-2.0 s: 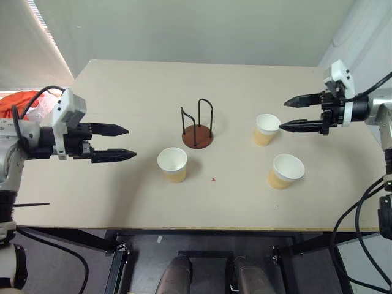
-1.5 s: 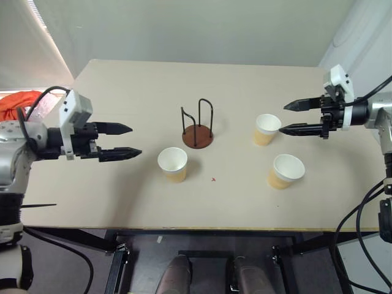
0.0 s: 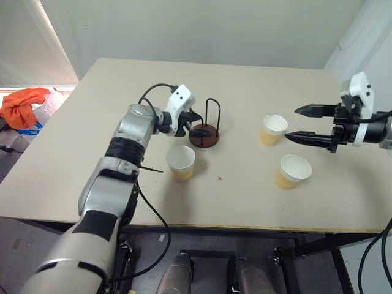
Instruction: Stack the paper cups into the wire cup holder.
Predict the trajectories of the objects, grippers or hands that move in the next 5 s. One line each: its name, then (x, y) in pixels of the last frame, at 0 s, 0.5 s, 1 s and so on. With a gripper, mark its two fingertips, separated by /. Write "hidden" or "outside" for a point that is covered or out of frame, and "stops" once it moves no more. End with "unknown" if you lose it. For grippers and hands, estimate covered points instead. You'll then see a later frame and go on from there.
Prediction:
wire cup holder with wooden base: (205, 127) (205, 124) (218, 146) (233, 172) (230, 175) (229, 175) (228, 176) (227, 176) (224, 176) stops
yellow and white paper cup: (293, 171) (295, 172) (295, 172) (295, 172) (295, 172) (293, 171) (293, 171) (288, 162) (241, 128) (235, 145) (225, 167)
left gripper: (202, 118)/(211, 134) (205, 122)/(206, 124) (215, 144)/(217, 147) (227, 170)/(229, 174) (227, 172)/(224, 192) (211, 159)/(206, 191) (189, 118)/(187, 162) (184, 124)/(183, 165) (181, 133)/(181, 168) (177, 132)/(178, 168) (179, 86)/(193, 116)
right gripper: (294, 111)/(284, 135) (293, 110)/(282, 134) (288, 123)/(281, 150) (281, 140)/(280, 170) (285, 138)/(283, 168) (293, 148)/(293, 176) (288, 165)/(288, 191) (290, 164)/(283, 172) (253, 130)/(244, 145) (243, 149)/(238, 161) (246, 110)/(247, 134)

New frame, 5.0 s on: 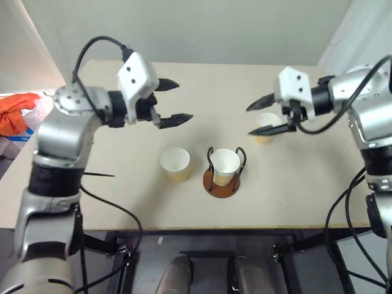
yellow and white paper cup: (267, 128) (259, 118) (251, 108) (236, 123) (229, 142) (222, 153) (219, 161) (220, 163) (221, 163) (228, 165) (229, 164)
yellow and white paper cup: (176, 164) (175, 165) (174, 166) (173, 166) (172, 164) (171, 165) (171, 165) (172, 165) (171, 156) (192, 115) (224, 121)
left gripper: (179, 86)/(193, 116) (174, 91)/(187, 120) (169, 96)/(181, 125) (166, 105)/(175, 136) (166, 122)/(171, 156) (163, 131)/(164, 164) (171, 151)/(164, 181) (176, 165)/(169, 186) (174, 163)/(173, 170) (186, 118)/(194, 136) (216, 123)/(221, 142)
right gripper: (246, 110)/(247, 134) (249, 108)/(246, 128) (252, 106)/(245, 122) (242, 127)/(235, 141) (233, 146)/(230, 157) (223, 144)/(229, 161) (214, 121)/(218, 153) (220, 115)/(219, 148) (226, 116)/(224, 150) (286, 135)/(279, 168) (326, 152)/(311, 184)

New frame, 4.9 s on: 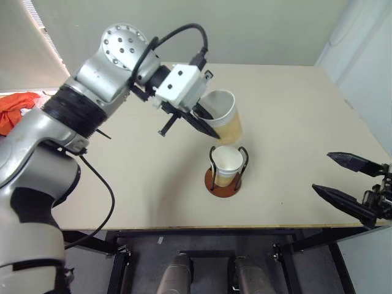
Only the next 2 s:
wire cup holder with wooden base: (225, 174) (233, 176) (234, 176) (226, 176) (226, 176)
yellow and white paper cup: (226, 168) (235, 170) (236, 171) (228, 171) (228, 171)
yellow and white paper cup: (227, 164) (236, 166) (238, 168) (229, 167) (229, 167)
yellow and white paper cup: (222, 117) (232, 137) (239, 164) (230, 162) (230, 162)
left gripper: (214, 119)/(221, 138) (224, 142)/(225, 156) (240, 145)/(222, 163) (173, 140)/(168, 161) (111, 162)/(115, 181)
right gripper: (326, 154)/(312, 186) (324, 145)/(306, 178) (322, 143)/(303, 176) (291, 129)/(287, 159) (276, 126)/(277, 151)

